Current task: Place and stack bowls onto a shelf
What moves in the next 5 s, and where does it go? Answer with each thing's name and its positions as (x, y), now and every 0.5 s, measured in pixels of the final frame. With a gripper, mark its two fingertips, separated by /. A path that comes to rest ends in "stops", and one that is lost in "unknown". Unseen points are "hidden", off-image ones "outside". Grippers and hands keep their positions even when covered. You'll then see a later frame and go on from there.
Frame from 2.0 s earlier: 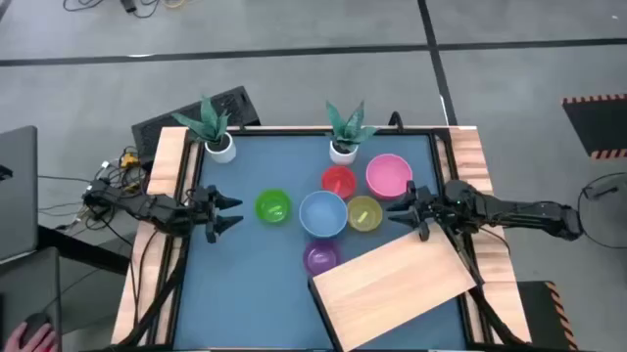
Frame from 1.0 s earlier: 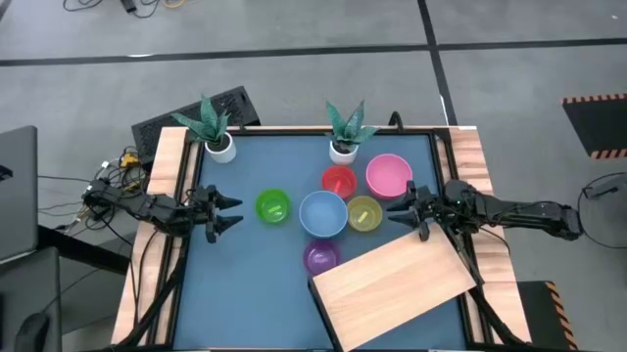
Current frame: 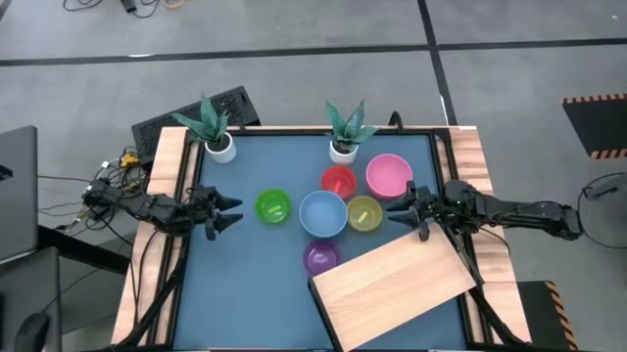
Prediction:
robot's left gripper: (241, 204)/(242, 216) (238, 193)/(238, 201) (228, 179)/(220, 182) (219, 156)/(212, 163) (208, 135)/(202, 143) (211, 129)/(207, 134) (219, 128)/(216, 133) (243, 159)/(254, 171) (262, 200)/(263, 217) (267, 205)/(270, 221) (255, 195)/(262, 209)
robot's right gripper: (388, 218)/(386, 209) (388, 218)/(386, 209) (388, 214)/(386, 205) (474, 180)/(465, 168) (504, 170)/(497, 156) (428, 120)/(431, 117) (420, 119)/(422, 114) (391, 142)/(398, 134) (390, 149)/(397, 141) (369, 160)/(374, 150) (309, 173)/(313, 164)

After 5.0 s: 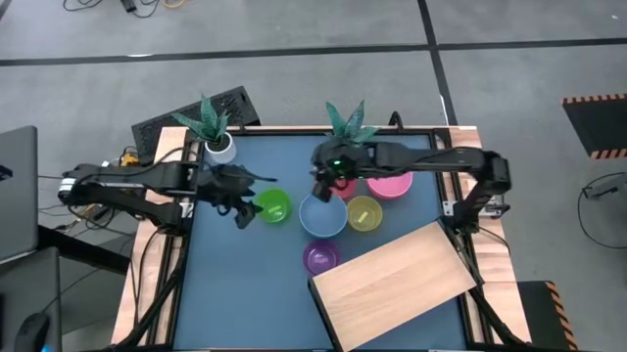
green bowl: (273, 206) (273, 206) (273, 206) (278, 205) (289, 171) (306, 200) (324, 248) (342, 295) (357, 292) (372, 288) (372, 290)
robot's left gripper: (255, 195)/(262, 209) (244, 185)/(253, 196) (244, 185)/(253, 196) (242, 184)/(252, 195) (241, 182)/(251, 194) (240, 179)/(250, 190) (240, 179)/(250, 189) (242, 185)/(250, 197) (243, 187)/(250, 201) (243, 185)/(250, 199) (241, 180)/(250, 193)
robot's right gripper: (309, 173)/(313, 164) (274, 191)/(277, 180) (275, 195)/(280, 182) (284, 192)/(285, 189) (290, 158)/(291, 157) (341, 164)/(342, 162) (367, 220)/(367, 219) (346, 275)/(347, 273) (354, 282)/(355, 280) (371, 275)/(372, 273) (368, 267)/(368, 266)

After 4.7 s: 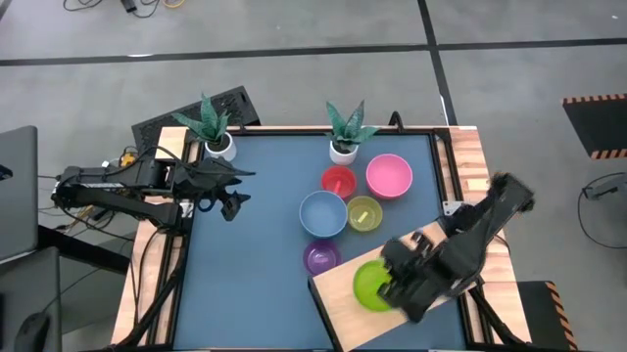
green bowl: (378, 286) (369, 292) (359, 297) (352, 301) stops
robot's right gripper: (383, 263)/(383, 262) (361, 270)/(361, 269) (361, 276)/(362, 274) (358, 281)/(359, 279) (356, 288)/(361, 278) (342, 252)/(353, 236) (331, 233)/(343, 220) (332, 252)/(343, 239) (327, 249)/(338, 238) (330, 250)/(340, 239) (329, 255)/(339, 244)

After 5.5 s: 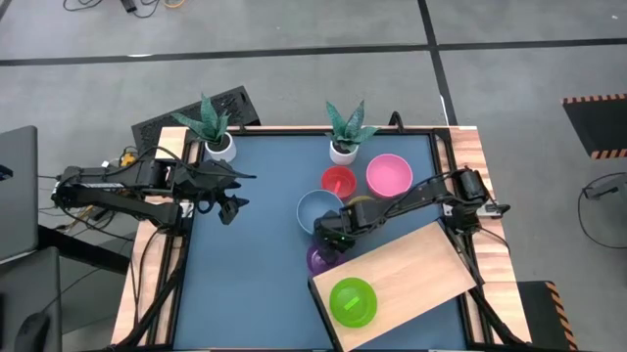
purple bowl: (325, 259) (322, 256) (319, 241) (317, 225) (329, 251) (356, 300) (364, 310) (359, 302) stops
robot's right gripper: (335, 247)/(336, 246) (335, 244)/(336, 243) (329, 231)/(330, 230) (329, 206)/(330, 204) (341, 239)/(342, 238) (376, 286)/(377, 285) (378, 291)/(379, 290) (375, 285)/(376, 284) stops

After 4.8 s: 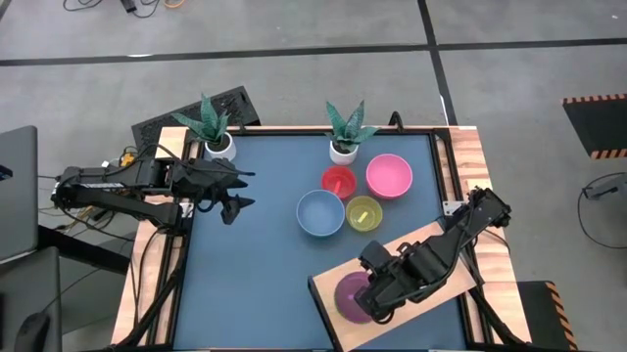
robot's right gripper: (375, 280)/(376, 278) (371, 289)/(374, 285) (360, 289)/(371, 277) (351, 240)/(362, 229) (372, 194)/(384, 185) (390, 205)/(403, 201) (380, 211)/(392, 208) (371, 219)/(383, 215) (373, 217)/(385, 213) (373, 220)/(382, 217) (377, 218)/(378, 217)

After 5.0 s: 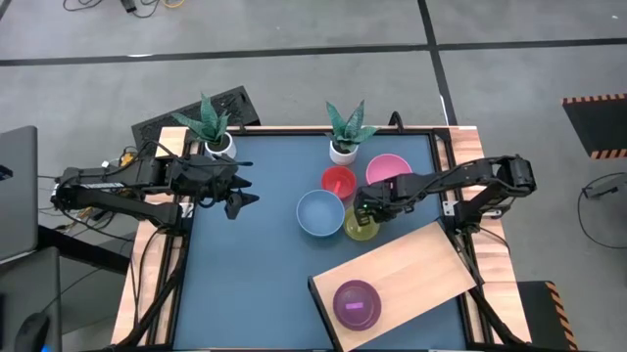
yellow bowl: (362, 223) (362, 212) (358, 206) (363, 259) (368, 294) (364, 305) stops
robot's right gripper: (377, 218)/(378, 217) (377, 211)/(378, 210) (371, 196)/(372, 196) (373, 244)/(373, 243) (378, 280)/(380, 279) (378, 289)/(379, 288) (379, 289)/(380, 288) (375, 289)/(377, 286) (374, 294)/(380, 287) (357, 260)/(365, 250) (361, 199)/(361, 186)

